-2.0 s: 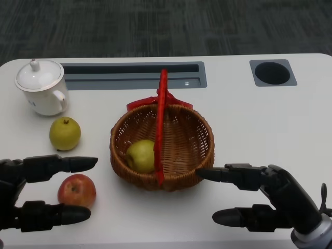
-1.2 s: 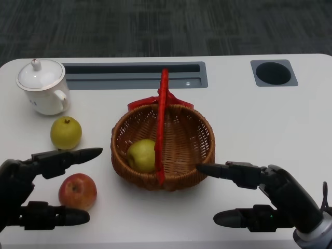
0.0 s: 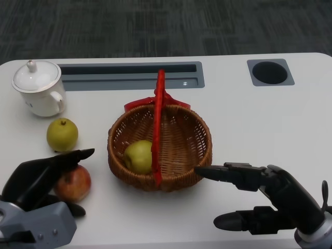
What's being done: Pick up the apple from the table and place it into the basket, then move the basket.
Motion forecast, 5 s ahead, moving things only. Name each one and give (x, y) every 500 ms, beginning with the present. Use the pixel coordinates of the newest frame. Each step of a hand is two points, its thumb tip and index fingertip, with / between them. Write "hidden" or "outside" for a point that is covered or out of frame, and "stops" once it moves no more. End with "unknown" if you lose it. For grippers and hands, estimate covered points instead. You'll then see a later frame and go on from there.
red apple: (72, 183) (75, 181) (82, 158) (105, 134) (135, 133) (162, 148) (184, 142) (178, 157) (173, 162) stops
green pear: (142, 156) (142, 156) (142, 156) (142, 156) (142, 155) (144, 150) stops
left robot hand: (85, 213)/(94, 150) (86, 205)/(96, 152) (97, 183)/(104, 131) (122, 164)/(129, 107) (143, 164)/(154, 103) (141, 174)/(151, 97) (137, 179)/(146, 91) (126, 183)/(133, 93) (106, 194)/(112, 112) (101, 196)/(109, 122) (96, 197)/(107, 132)
right robot hand: (214, 222)/(194, 170) (215, 223)/(196, 172) (216, 220)/(197, 170) (215, 219)/(196, 170) (214, 220)/(195, 172) (215, 221)/(196, 173) (219, 220)/(200, 172) (230, 209)/(204, 165) (221, 197)/(190, 160) (220, 183)/(185, 151) (220, 168)/(181, 142)

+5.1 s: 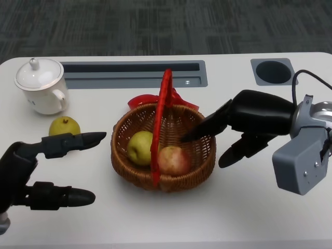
red apple: (173, 162) (172, 162) (170, 160) (169, 160) (169, 160) (168, 160) (178, 150) (188, 140) (206, 128) (238, 111) (259, 101)
wicker basket with red handle: (163, 144) (165, 142) (168, 138) (168, 138) (167, 138) (167, 138) (180, 129) (193, 120) (214, 108) (247, 93) (270, 85)
green pear: (143, 148) (146, 145) (154, 136) (153, 136) (153, 136) (152, 136) (165, 126) (178, 116) (201, 104) (239, 90) (265, 82)
left robot hand: (95, 198)/(106, 134) (99, 202)/(112, 140) (105, 203)/(116, 142) (99, 202)/(107, 140) (93, 200)/(98, 138) (88, 198)/(89, 136) (86, 195)/(86, 134) (84, 193)/(82, 132) (78, 202)/(75, 141) (66, 229)/(62, 167) (57, 247)/(52, 187)
right robot hand: (219, 165)/(181, 140) (229, 175)/(193, 161) (222, 189)/(186, 179) (217, 188)/(182, 177) (213, 187)/(179, 174) (208, 186)/(175, 172) (212, 178)/(181, 162) (216, 170)/(188, 152) (224, 158)/(203, 137) (239, 141)/(231, 116) (251, 130)/(250, 103)

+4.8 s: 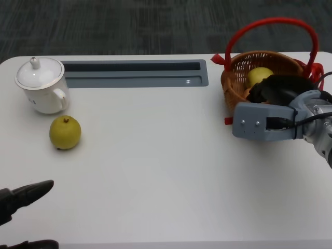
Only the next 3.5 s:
red apple: (257, 101) (264, 101) hidden hidden (260, 99) stops
wicker basket with red handle: (266, 85) (275, 86) stops
green pear: (261, 81) (272, 82) stops
left robot hand: (58, 245)/(53, 182) (55, 248)/(51, 196) (62, 248)/(58, 188) (66, 232)/(65, 173) (71, 215)/(72, 158) (81, 210)/(85, 153) (89, 204)/(95, 147) (91, 200)/(97, 143)
right robot hand: (247, 130)/(248, 103) (255, 130)/(254, 103) (242, 140)/(241, 89) (244, 142)/(231, 84) (246, 144)/(220, 78) (218, 175)/(193, 112) (199, 193)/(177, 134) (197, 193)/(177, 137)

